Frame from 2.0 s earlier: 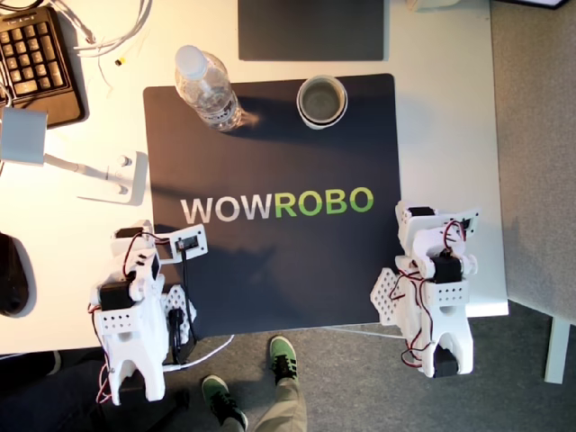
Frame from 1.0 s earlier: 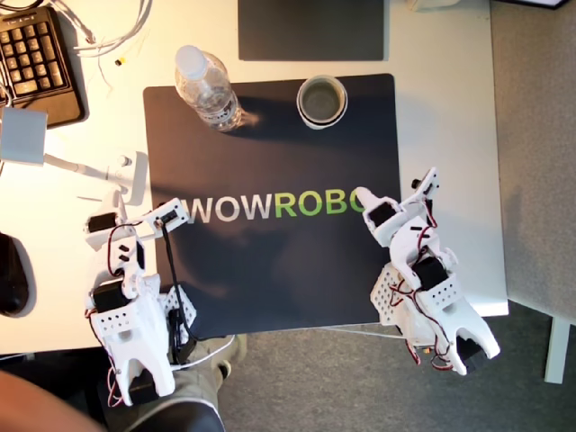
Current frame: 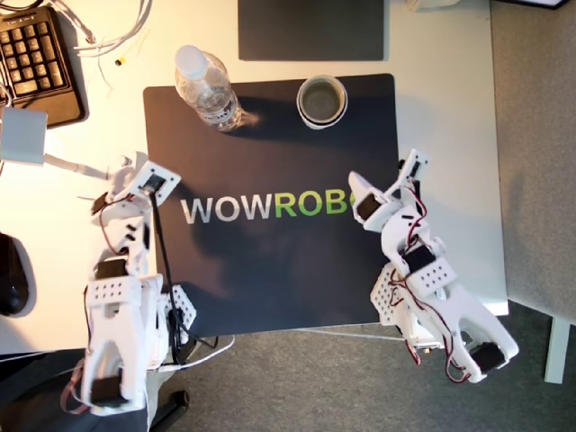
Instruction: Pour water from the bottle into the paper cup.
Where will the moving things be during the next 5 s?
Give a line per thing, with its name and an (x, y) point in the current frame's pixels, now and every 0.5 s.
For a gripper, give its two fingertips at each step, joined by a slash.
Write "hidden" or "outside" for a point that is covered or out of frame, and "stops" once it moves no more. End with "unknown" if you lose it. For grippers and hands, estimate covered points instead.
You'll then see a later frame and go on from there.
clear plastic water bottle: (209, 90) (209, 90) (209, 90) (209, 90) (221, 76) (231, 78) (256, 43) (230, 43) (220, 48) (226, 57) (224, 58)
paper cup: (321, 102) (321, 102) (321, 102) (321, 102) (321, 102) (309, 91) (305, 88) (322, 79) (330, 96) (320, 120) (316, 122)
left gripper: (130, 166)/(123, 167) (211, 153)/(168, 138) (246, 124)/(153, 134) (248, 93)/(144, 112) (240, 76)/(199, 72) (240, 79)/(210, 68) (239, 29)/(243, 15) (226, 28)/(226, 15) (223, 33)/(223, 23) (230, 46)/(232, 36) (231, 50)/(233, 41)
right gripper: (355, 173)/(351, 174) (354, 155)/(350, 159) (342, 155)/(321, 169) (347, 135)/(317, 152) (341, 119)/(300, 145) (331, 95)/(286, 127) (325, 77)/(285, 110) (342, 71)/(298, 92) (349, 82)/(303, 108) (337, 98)/(293, 134) (331, 104)/(291, 138)

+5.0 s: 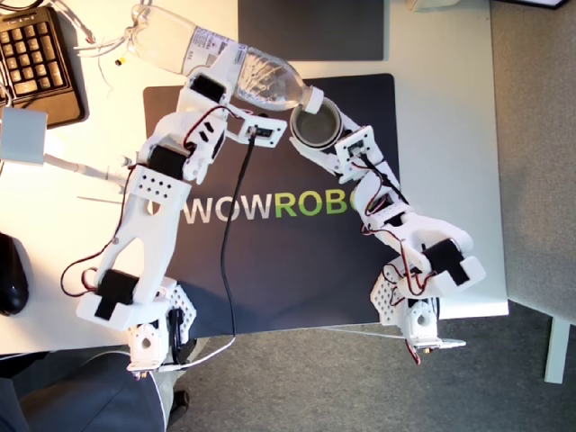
paper cup: (316, 122) (313, 110) (315, 107) (317, 106) (319, 106) (316, 113) (313, 120) (314, 116) (318, 109) (320, 106) (321, 105)
right gripper: (331, 104)/(291, 138) (332, 95)/(288, 125) (334, 93)/(289, 122) (336, 91)/(291, 121) (338, 91)/(293, 120) (333, 96)/(290, 128) (329, 101)/(287, 135) (332, 99)/(288, 131) (336, 95)/(291, 124) (339, 92)/(293, 120) (340, 91)/(294, 120)

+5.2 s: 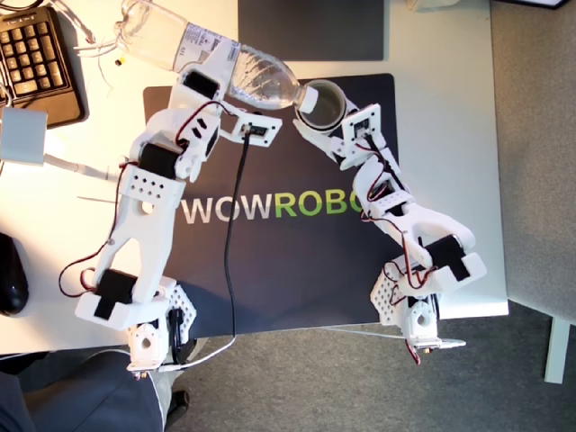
paper cup: (321, 105) (322, 104) (312, 113) (311, 114) (311, 116) (311, 116) (311, 115) (313, 114) (314, 114) (316, 111) (317, 109)
right gripper: (340, 91)/(294, 120) (341, 91)/(293, 117) (330, 98)/(285, 129) (329, 98)/(285, 130) (326, 97)/(285, 131) (326, 97)/(285, 131) (327, 97)/(286, 131) (330, 97)/(288, 130) (332, 98)/(288, 129) (335, 98)/(290, 125) (337, 97)/(289, 123)

